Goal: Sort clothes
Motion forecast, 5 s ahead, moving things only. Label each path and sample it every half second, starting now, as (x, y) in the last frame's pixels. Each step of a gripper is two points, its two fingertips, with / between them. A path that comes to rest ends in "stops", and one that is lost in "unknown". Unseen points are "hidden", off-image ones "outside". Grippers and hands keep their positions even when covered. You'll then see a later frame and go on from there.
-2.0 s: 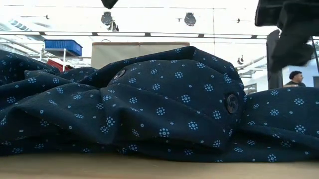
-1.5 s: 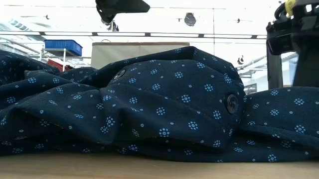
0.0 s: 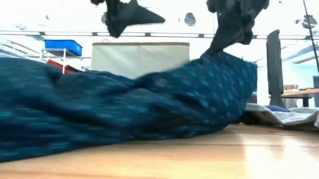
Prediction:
navy patterned button shirt: (122, 104) (125, 106) (127, 107) (134, 99) (143, 85) (134, 86) (125, 89) (125, 89) (122, 91) (119, 109) (119, 111)
robot's left gripper: (165, 15)/outside (172, 47)/(175, 24) (185, 92)/(195, 90) (185, 55)/(185, 54) outside outside outside (147, 0)/outside (147, 1)/(147, 0) (117, 0)/outside outside
robot's right gripper: (209, 54)/(209, 54) (206, 59)/(208, 61) (210, 58)/(213, 64) (231, 47)/(232, 54) (237, 22)/(238, 30) (284, 9)/(267, 20) (268, 58)/(244, 57) (232, 73)/(211, 68) (222, 122)/(208, 113) (226, 126)/(212, 118) (223, 126)/(210, 118)

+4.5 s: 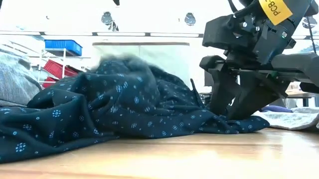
navy patterned button shirt: (119, 109) (119, 111) (119, 113) (121, 114) (124, 99) (108, 76) (93, 62) (94, 62) (94, 60) (101, 57) (134, 52)
robot's left gripper: (117, 0)/outside outside (176, 96)/(190, 106) (176, 123)/(188, 135) (163, 111)/(163, 111) outside outside outside outside outside outside
robot's right gripper: (226, 126)/(212, 118) (223, 126)/(210, 118) (222, 125)/(209, 118) (220, 123)/(206, 116) (253, 94)/(233, 96) (253, 34)/(237, 39) (210, 39)/(200, 45) (179, 50)/(177, 53) (154, 63)/(158, 63) outside outside

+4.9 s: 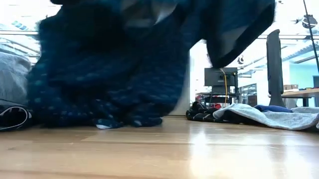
navy patterned button shirt: (132, 52) (144, 52) (156, 52) (158, 69) (153, 88) (145, 99) (146, 99) (162, 95) (157, 84) (127, 87) (120, 99)
robot's left gripper: outside outside outside outside (106, 4)/(106, 4) (108, 34)/(108, 34) (117, 32)/(117, 31) (126, 39)/(126, 39) (154, 64)/(154, 63) (103, 61)/(102, 49) (92, 22)/(93, 7)
robot's right gripper: outside outside outside outside (236, 43)/(236, 43) (280, 98)/(265, 101) (283, 150)/(254, 141) (264, 86)/(263, 86) (180, 12)/(180, 12) (129, 39)/(129, 39) (120, 107)/(120, 107)

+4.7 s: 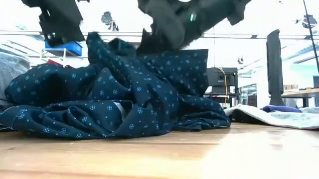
navy patterned button shirt: (122, 94) (119, 102) (119, 102) (119, 104) (118, 104) (117, 102) (121, 99) (144, 82) (159, 54) (154, 37) (150, 20)
robot's left gripper: (83, 35)/(80, 16) (99, 41)/(101, 29) (99, 68)/(109, 53) (103, 100)/(116, 87) (98, 123)/(109, 114) (93, 123)/(96, 122) (102, 112)/(102, 112) (136, 47)/(137, 46) outside outside outside
robot's right gripper: (123, 70)/(123, 70) (120, 107)/(120, 107) (120, 107)/(121, 106) (120, 107)/(121, 107) (122, 110)/(123, 110) (136, 67)/(138, 68) outside outside outside outside outside

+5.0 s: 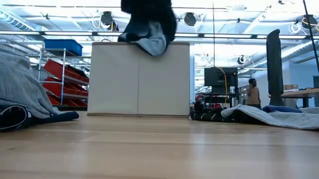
gray garment with black logo trim: (12, 85) (12, 85) (12, 85) (12, 85) (12, 85) (12, 85) (12, 85) (12, 85) (12, 85) (17, 77) (26, 64)
robot's left gripper: outside (152, 17)/(152, 17) (150, 62)/(151, 62) (143, 75)/(147, 75) (139, 43)/(144, 42) (122, 4)/outside outside outside (26, 30)/(4, 18) (32, 57)/(4, 51) outside

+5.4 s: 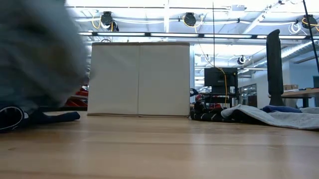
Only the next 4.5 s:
gray garment with black logo trim: (32, 54) (156, 36) (170, 50) (120, 81) (117, 91) (110, 95) (113, 107) (115, 109) stops
robot's left gripper: (58, 5)/(58, 5) outside outside outside (124, 12)/(124, 12) (82, 21)/(82, 21) (84, 26)/(78, 21) (84, 30)/(62, 21) (109, 62)/(95, 61) (108, 76)/(93, 78)
robot's right gripper: outside outside outside outside outside outside outside outside (234, 2)/(212, 16) (154, 70)/(147, 67)

